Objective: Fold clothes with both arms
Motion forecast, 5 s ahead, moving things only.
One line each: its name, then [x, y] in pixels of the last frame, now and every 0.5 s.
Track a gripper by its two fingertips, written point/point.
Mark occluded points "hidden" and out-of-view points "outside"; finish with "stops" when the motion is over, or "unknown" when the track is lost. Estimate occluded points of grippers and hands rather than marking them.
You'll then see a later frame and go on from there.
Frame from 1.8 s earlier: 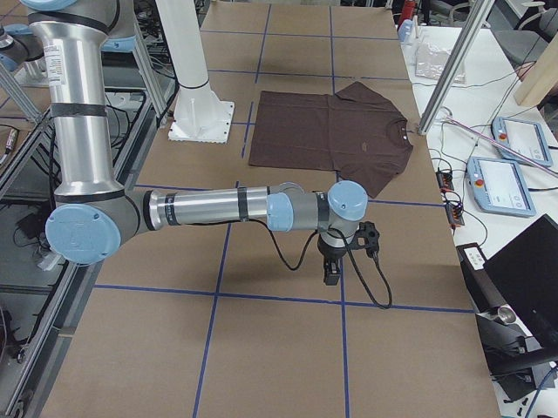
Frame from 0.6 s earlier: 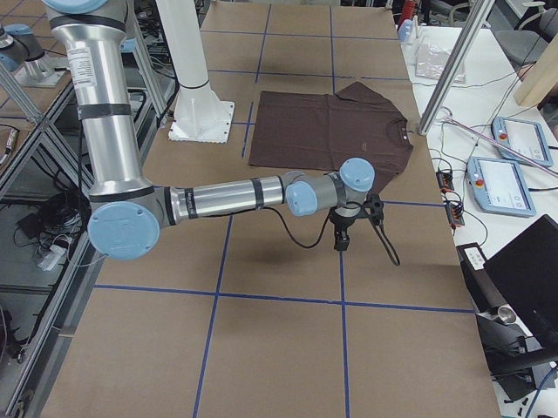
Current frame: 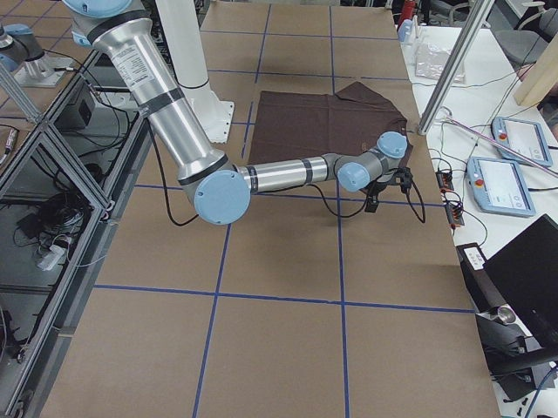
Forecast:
robot's left gripper: outside outside outside outside outside outside outside outside outside outside [340, 23]/[338, 29]
robot's right gripper: [367, 190]/[367, 211] [375, 183]/[374, 200] [372, 184]/[371, 198] [373, 187]/[372, 198] [373, 190]/[372, 199] [372, 193]/[372, 199] [376, 184]/[376, 185] [373, 154]/[372, 155] [370, 144]/[370, 145] [371, 135]/[370, 142] [367, 129]/[363, 147]

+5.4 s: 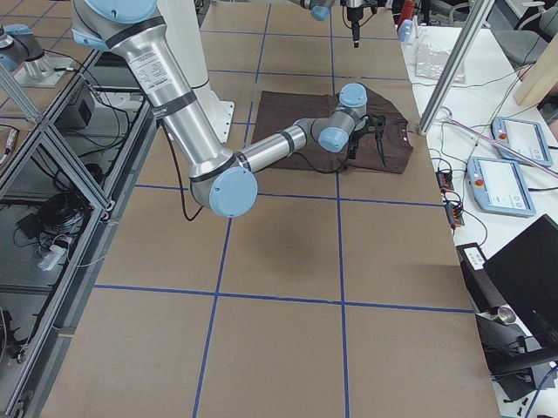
robot's left gripper: [353, 41]/[354, 48] [359, 64]/[362, 72] [359, 77]/[361, 84] [359, 80]/[360, 86] [358, 82]/[360, 87] [358, 83]/[359, 87] [359, 85]/[359, 86] [361, 87]/[362, 88] [359, 97]/[359, 97] [366, 99]/[366, 99] [362, 99]/[365, 102]
robot's right gripper: [358, 137]/[354, 157] [350, 141]/[346, 161] stops

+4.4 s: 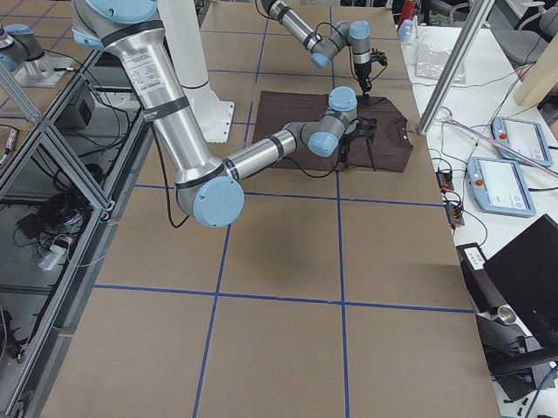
robot's left gripper: [365, 98]/[365, 99] [364, 99]/[366, 102] [348, 88]/[352, 92] [316, 77]/[318, 80] [306, 75]/[309, 79] [305, 76]/[308, 79] [305, 76]/[308, 79] [302, 78]/[306, 81] [273, 81]/[277, 87] [257, 84]/[261, 91] [255, 87]/[259, 95]
robot's right gripper: [349, 140]/[345, 160] [349, 141]/[345, 161] [338, 132]/[331, 151] [286, 131]/[276, 146] [260, 147]/[249, 159] [257, 156]/[246, 167] [257, 158]/[247, 167] [252, 160]/[252, 161] [253, 153]/[252, 153] stops

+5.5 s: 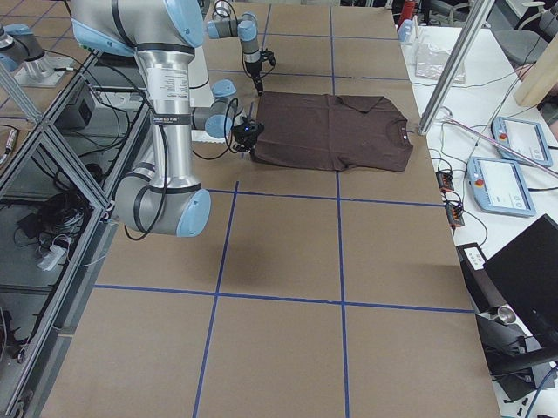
dark brown T-shirt: [330, 132] [330, 132] [330, 132] [330, 131] [330, 131] [329, 131] [327, 131] [325, 131] [331, 131] [337, 131] [343, 131]
robot's left gripper: [257, 89]/[260, 96] [260, 89]/[262, 96] [261, 90]/[263, 96] [263, 93]/[263, 94] [264, 93]/[264, 93] [252, 80]/[252, 80] [245, 73]/[245, 73] [296, 75]/[296, 75] [340, 76]/[340, 76] [359, 82]/[359, 82] [361, 87]/[362, 87]
robot's right gripper: [253, 154]/[252, 154] [253, 154]/[252, 155] [253, 155]/[253, 155] [253, 155]/[253, 155] [253, 153]/[253, 153] [241, 147]/[240, 147] [237, 134]/[237, 134] [286, 134]/[286, 134] [339, 148]/[339, 149] [366, 153]/[365, 154] [371, 156]/[371, 157]

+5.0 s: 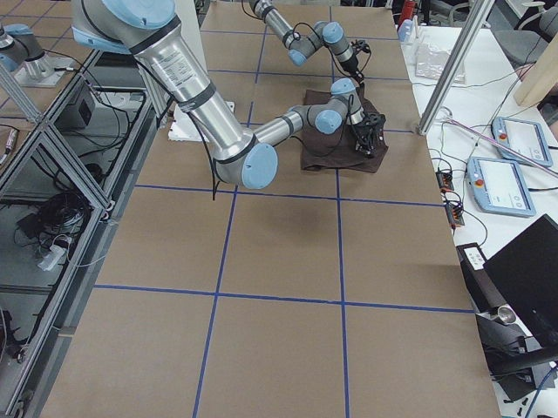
dark brown T-shirt: [344, 131] [343, 131] [342, 131] [342, 131] [342, 132] [342, 132] [341, 132] [331, 135] [283, 146] [279, 146] [277, 146]
robot's left gripper: [362, 86]/[362, 86] [361, 87]/[362, 88] [354, 81]/[357, 82] [353, 79]/[355, 80] [352, 79]/[355, 80] [352, 79]/[354, 80] [352, 79]/[354, 80] [352, 78]/[354, 79] [341, 82]/[343, 83] [316, 79]/[321, 78] [288, 91]/[294, 94]
robot's right gripper: [371, 156]/[371, 157] [376, 150]/[371, 157] [346, 144]/[338, 155] [319, 152]/[309, 164] [314, 156]/[304, 168] [311, 160]/[301, 171] [308, 164]/[307, 166] [291, 152]/[291, 152] [227, 139]/[227, 139] [220, 134]/[215, 141] [272, 120]/[259, 137]

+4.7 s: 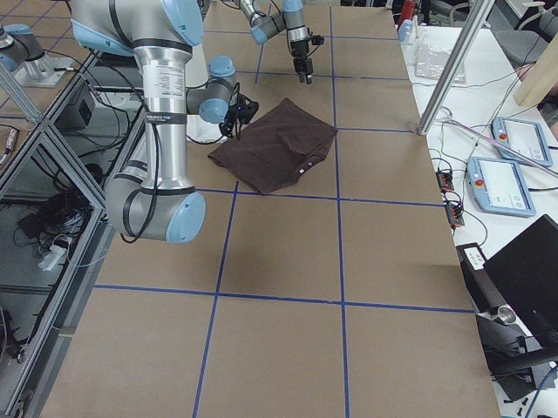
dark brown T-shirt: [277, 146] [277, 146] [277, 146] [277, 146] [285, 143] [302, 134] [319, 125] [325, 122] stops
robot's left gripper: [304, 83]/[310, 85] [283, 93]/[289, 98] [281, 98]/[286, 103] [283, 101]/[285, 103] [294, 95]/[295, 95] [336, 89]/[336, 89] [370, 92]/[370, 92] [357, 83]/[360, 86] [352, 79]/[355, 80] stops
robot's right gripper: [239, 125]/[230, 138] [280, 123]/[268, 140] [283, 125]/[270, 142] [283, 126]/[270, 143] [283, 127]/[270, 144] [284, 124]/[273, 141] [289, 118]/[278, 134] [289, 117]/[278, 132] [289, 119]/[276, 133] [283, 124]/[271, 136] [280, 127]/[270, 138]

